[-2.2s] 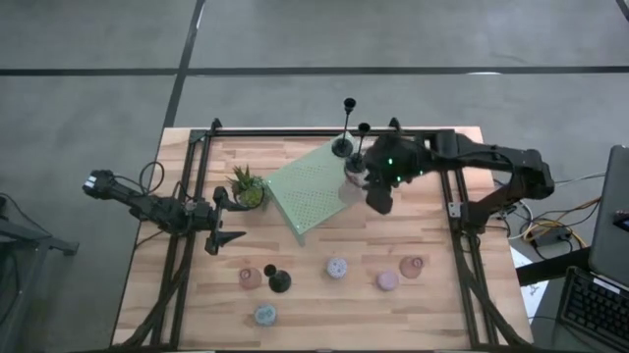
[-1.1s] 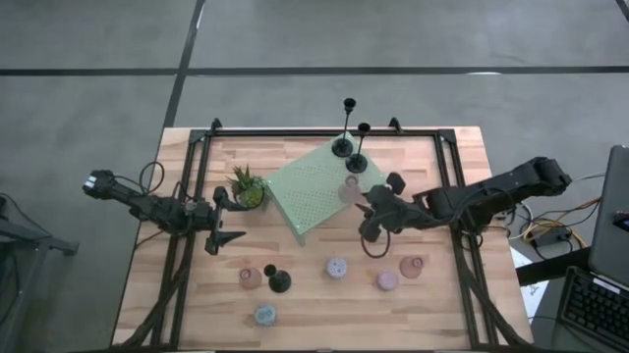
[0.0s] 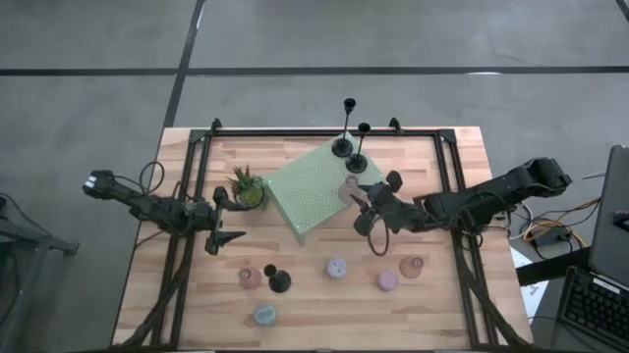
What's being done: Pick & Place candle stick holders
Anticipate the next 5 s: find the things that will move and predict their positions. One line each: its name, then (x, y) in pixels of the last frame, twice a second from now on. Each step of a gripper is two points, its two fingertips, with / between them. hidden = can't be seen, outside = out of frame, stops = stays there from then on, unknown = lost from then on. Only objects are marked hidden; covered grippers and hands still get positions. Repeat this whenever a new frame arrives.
pink glass candle holder: (350, 190) (344, 189) (342, 183) (339, 177) (337, 174) (331, 168) (329, 166) (330, 165) (330, 165) (330, 161) (330, 158)
robot's right gripper: (351, 194)/(357, 187) (346, 191)/(351, 185) (343, 183)/(348, 177) (342, 174)/(346, 171) (339, 173)/(342, 170) (332, 171)/(337, 167) (337, 167)/(340, 164) (332, 181)/(332, 181) (327, 176)/(327, 176) (329, 166)/(329, 166) (328, 171)/(328, 171)

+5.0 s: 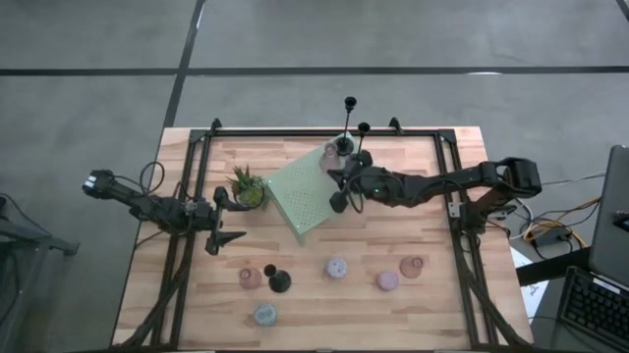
pink glass candle holder: (412, 267) (412, 267) (412, 267) (412, 267) (412, 267) (412, 267) (412, 267) (409, 266) (407, 261) (405, 256) (392, 231)
robot's right gripper: (328, 171)/(328, 171) (353, 214)/(353, 214) (396, 244)/(396, 244) (423, 256)/(425, 250) (429, 278)/(429, 272) (425, 283)/(429, 272) (414, 275)/(421, 262) (406, 268)/(414, 256) (404, 264)/(410, 256) (400, 257)/(405, 250) (385, 229)/(391, 222)

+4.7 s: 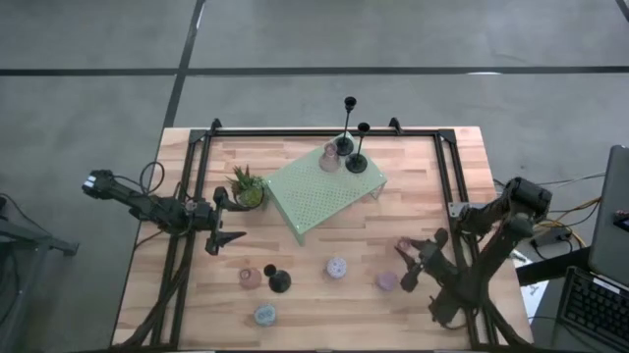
pink glass candle holder: (402, 248) (383, 221) (361, 198) (348, 185) (342, 177) stops
robot's right gripper: (396, 246)/(401, 239) (377, 216)/(384, 209) (352, 193)/(357, 186) (340, 179)/(346, 172) (337, 172)/(343, 165) (337, 168)/(343, 162) (335, 165)/(341, 159) (334, 165)/(341, 159) (332, 173)/(341, 163) (332, 181)/(344, 168) (340, 187)/(350, 173)

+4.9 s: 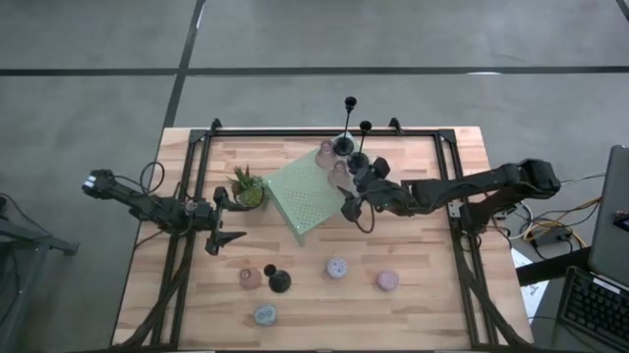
robot's left gripper: (249, 211)/(247, 233) (249, 211)/(247, 233) (249, 211)/(247, 233) (249, 211)/(247, 233) (249, 211)/(247, 233) (249, 211)/(247, 233) (249, 211)/(247, 233) (247, 207)/(244, 229) (226, 187)/(217, 209) (238, 222)/(223, 244) (251, 235)/(249, 252)
robot's right gripper: (338, 185)/(349, 172) (347, 209)/(354, 192) (364, 268)/(362, 250) (387, 288)/(385, 270) (398, 296)/(397, 278) (395, 291)/(394, 274) (386, 289)/(385, 272) (382, 280)/(382, 264) (381, 278)/(381, 263) stops

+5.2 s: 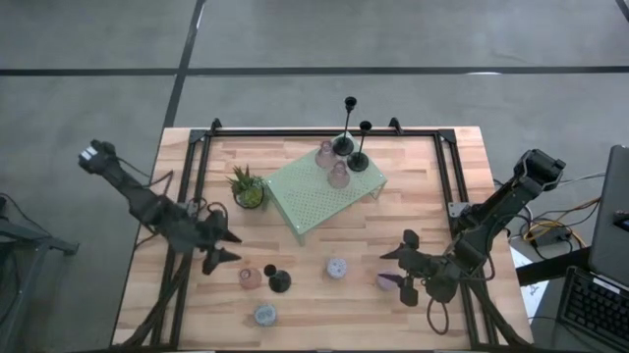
pink glass candle holder: (250, 277) (250, 277) (251, 277) (251, 277) (250, 275) (246, 259) (259, 239) (296, 234) (318, 237) (336, 242) (351, 245)
robot's left gripper: (243, 245)/(243, 261) (238, 268)/(238, 284) (245, 272)/(247, 288) (252, 272)/(254, 286) (252, 274)/(253, 282) (248, 254)/(249, 263) (254, 220)/(256, 230) (299, 218)/(302, 228) (339, 232)/(341, 243) (354, 236)/(355, 246) (355, 237)/(356, 247)
robot's right gripper: (379, 274)/(380, 259) (379, 274)/(380, 259) (379, 274)/(380, 259) (378, 274)/(380, 258) (378, 271)/(379, 256) (376, 268)/(378, 253) (366, 261)/(370, 243) (354, 255)/(359, 226) (349, 257)/(353, 228) (346, 259)/(349, 230) (344, 255)/(347, 231)

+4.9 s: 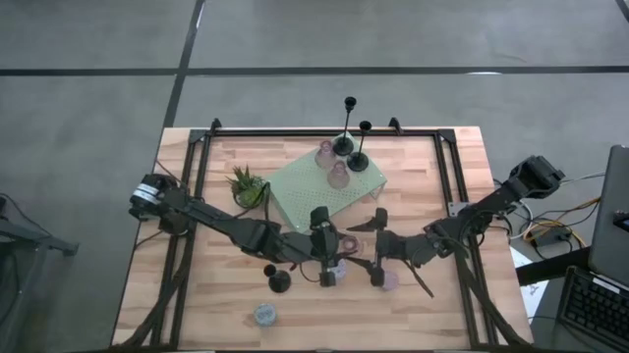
pink glass candle holder: (351, 245) (352, 245) (354, 246) (355, 246) (353, 244) (351, 239) (349, 211) (348, 194) (348, 187) stops
robot's left gripper: (355, 237)/(356, 248) (355, 237)/(356, 247) (355, 235)/(357, 249) (355, 239)/(357, 252) (352, 235)/(354, 252) (348, 220)/(353, 250) (339, 225)/(343, 256) (336, 233)/(338, 264) stops
robot's right gripper: (344, 256)/(347, 230) (345, 252)/(347, 234) (345, 250)/(347, 235) (345, 246)/(346, 238) (345, 246)/(346, 237) (344, 241)/(345, 233) (340, 208)/(343, 201) (343, 190)/(347, 184) (343, 184)/(348, 178) stops

